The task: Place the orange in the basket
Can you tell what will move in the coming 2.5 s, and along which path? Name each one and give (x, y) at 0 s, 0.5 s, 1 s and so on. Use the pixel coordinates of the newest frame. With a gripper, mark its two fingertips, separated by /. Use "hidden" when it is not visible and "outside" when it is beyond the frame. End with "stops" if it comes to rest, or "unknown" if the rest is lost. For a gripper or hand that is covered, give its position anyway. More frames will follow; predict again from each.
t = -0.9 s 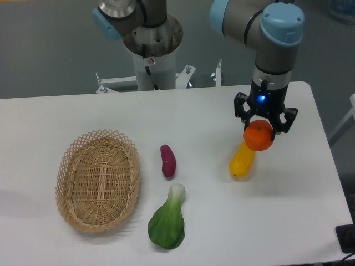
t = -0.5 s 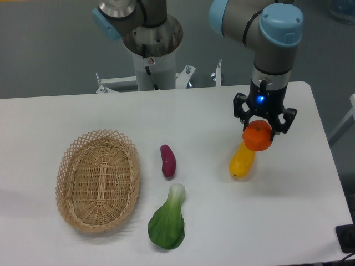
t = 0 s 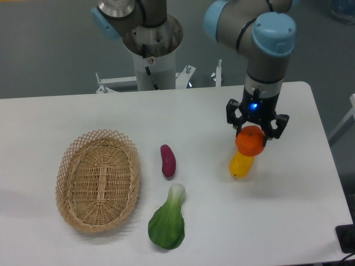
orange: (250, 141) (197, 153) (145, 165) (102, 177) (100, 181) (101, 182)
black robot gripper: (237, 136)/(265, 142) (185, 148)/(211, 155) (133, 161)/(157, 168) (91, 172)/(114, 180) (89, 176)/(111, 184) (86, 176)/(114, 186)

